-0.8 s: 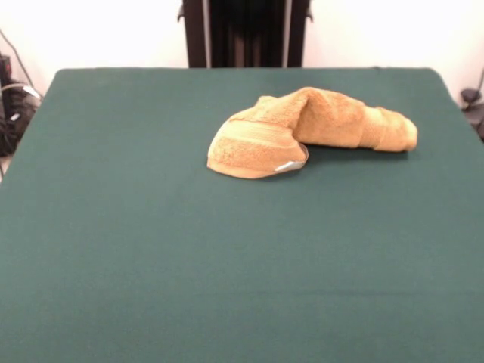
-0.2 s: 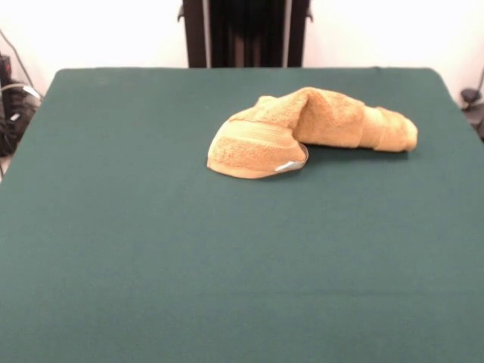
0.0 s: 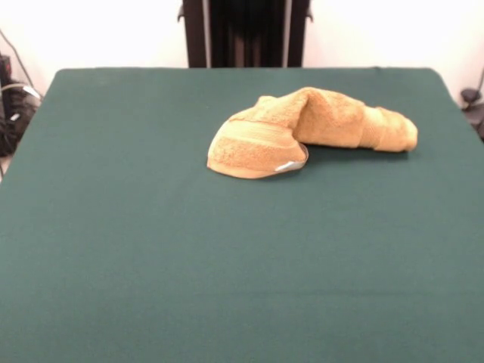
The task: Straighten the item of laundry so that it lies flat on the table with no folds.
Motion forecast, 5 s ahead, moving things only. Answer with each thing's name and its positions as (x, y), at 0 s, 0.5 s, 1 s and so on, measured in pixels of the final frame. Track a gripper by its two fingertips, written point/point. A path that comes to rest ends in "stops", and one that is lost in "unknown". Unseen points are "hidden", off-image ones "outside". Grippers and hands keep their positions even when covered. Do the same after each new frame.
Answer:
gripper: outside (321, 0)/(303, 5) (323, 33)/(305, 37) (316, 76)/(300, 79) (316, 89)/(300, 92) (325, 75)/(308, 78) (339, 36)/(320, 41) (347, 13)/(326, 18) (346, 52)/(327, 57) (345, 66)/(326, 68) (349, 68)/(329, 67)

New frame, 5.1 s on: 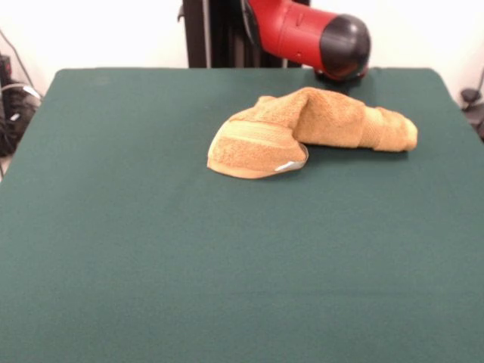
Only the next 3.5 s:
gripper: (349, 68)/(329, 67) (355, 62)/(334, 62) (363, 64)/(339, 64) (358, 70)/(333, 70) (346, 100)/(321, 98) (347, 132)/(322, 130) (351, 126)/(325, 125) (363, 89)/(335, 88)

